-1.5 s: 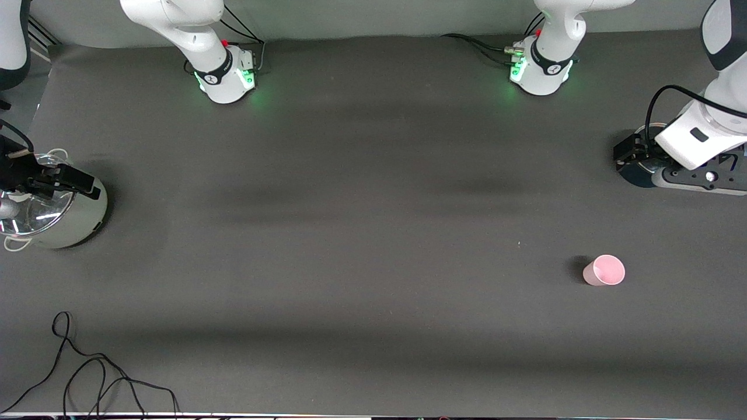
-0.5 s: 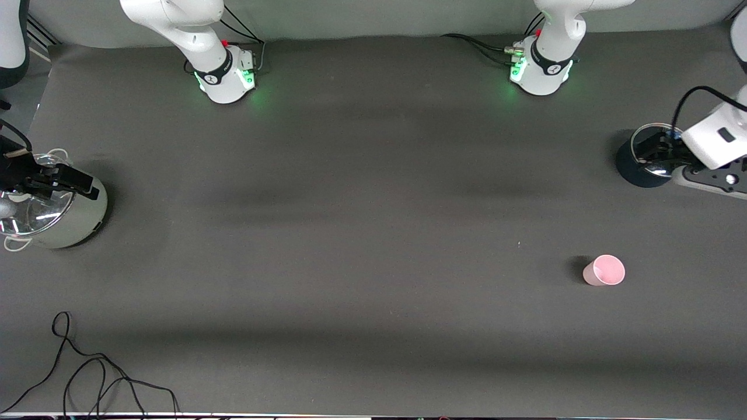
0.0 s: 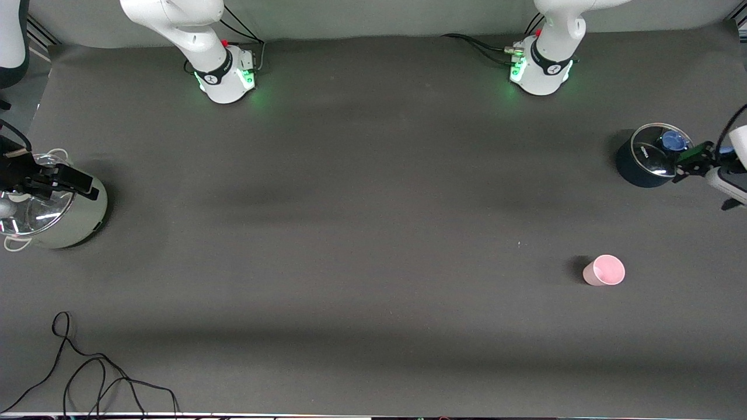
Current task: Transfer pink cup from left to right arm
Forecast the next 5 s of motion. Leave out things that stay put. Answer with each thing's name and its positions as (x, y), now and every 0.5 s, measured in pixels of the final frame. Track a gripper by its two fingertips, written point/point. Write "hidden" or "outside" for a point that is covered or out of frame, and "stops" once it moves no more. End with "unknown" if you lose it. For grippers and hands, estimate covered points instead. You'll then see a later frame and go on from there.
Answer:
robot's left gripper: (676, 181)/(721, 206) (684, 197)/(714, 230) (662, 217)/(680, 250) (636, 229)/(651, 261) (612, 239)/(625, 269) (602, 250)/(615, 281) (611, 255)/(625, 287) (600, 255)/(612, 287) (590, 257)/(602, 289) stops

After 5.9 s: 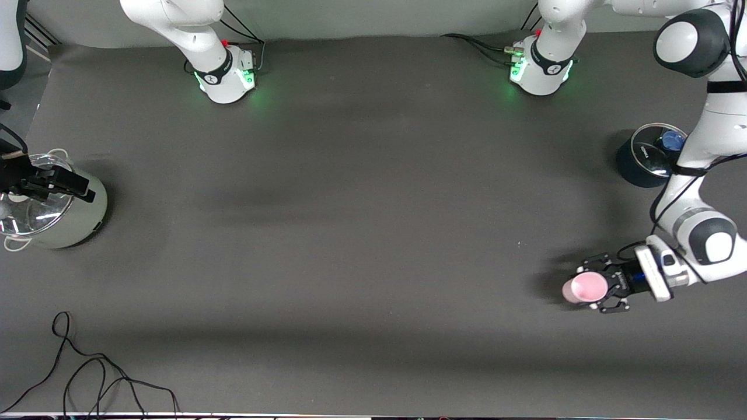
pink cup: (585, 288) (524, 324) (449, 296) (374, 268) (310, 245) stops
robot's left gripper: (567, 280)/(576, 305) (505, 317)/(519, 344) (415, 314)/(434, 338) (328, 269)/(348, 291) (294, 243)/(314, 264) stops
robot's right gripper: (49, 197)/(91, 198) (49, 197)/(91, 198) (49, 198)/(92, 199) (51, 198)/(94, 199) (63, 200)/(107, 198) (100, 207)/(140, 203) (149, 222)/(190, 217) (217, 235)/(259, 232) (245, 244)/(286, 242) (261, 246)/(302, 248) (266, 250)/(304, 252)

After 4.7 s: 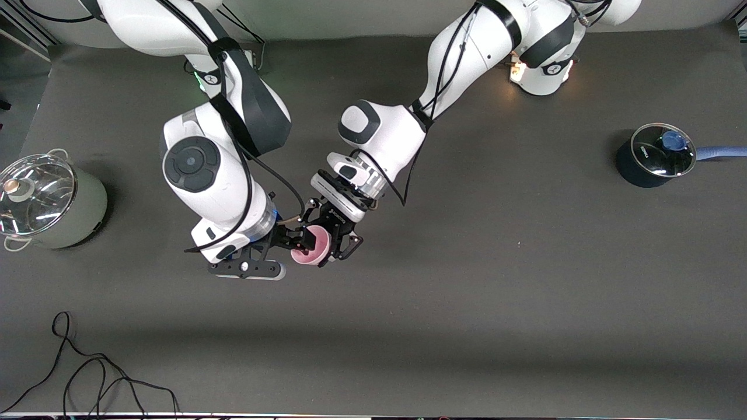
pink cup: (310, 245) (309, 244) (308, 243) (306, 247) (303, 253) (286, 261) (225, 266) (145, 271) (112, 281) (121, 284) (130, 288)
robot's left gripper: (297, 246)/(318, 266) (297, 247)/(318, 266) (294, 244)/(315, 263) (295, 244)/(315, 263) (297, 242)/(326, 269) (320, 255)/(351, 281) (363, 275)/(396, 302) (440, 303)/(470, 340) (567, 281)/(591, 322) (669, 242)/(695, 284) (708, 193)/(746, 225)
robot's right gripper: (265, 249)/(305, 251) (269, 251)/(302, 253) (292, 250)/(295, 250) (293, 250)/(295, 250) (286, 254)/(288, 254) (271, 262)/(273, 263) (206, 268)/(208, 268) (122, 277)/(124, 276) (95, 288)/(96, 287) (119, 293)/(120, 293) (120, 296)/(123, 294)

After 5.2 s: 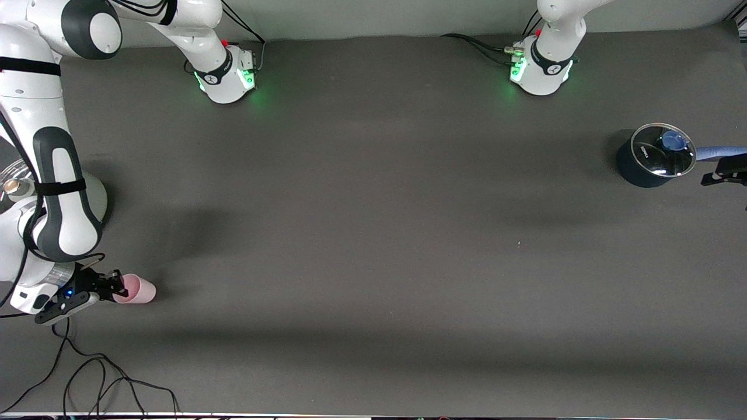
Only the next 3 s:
robot's left gripper: (703, 181)/(745, 204) (648, 171)/(693, 183) (606, 172)/(652, 181) (590, 167)/(636, 174) (586, 166)/(632, 174) (592, 171)/(641, 179) (593, 176)/(642, 185)
robot's right gripper: (117, 298)/(126, 293) (62, 297)/(98, 279) (39, 242)/(82, 228) (59, 205)/(103, 197) (46, 197)/(92, 194) (46, 196)/(91, 195) (50, 189)/(94, 188)

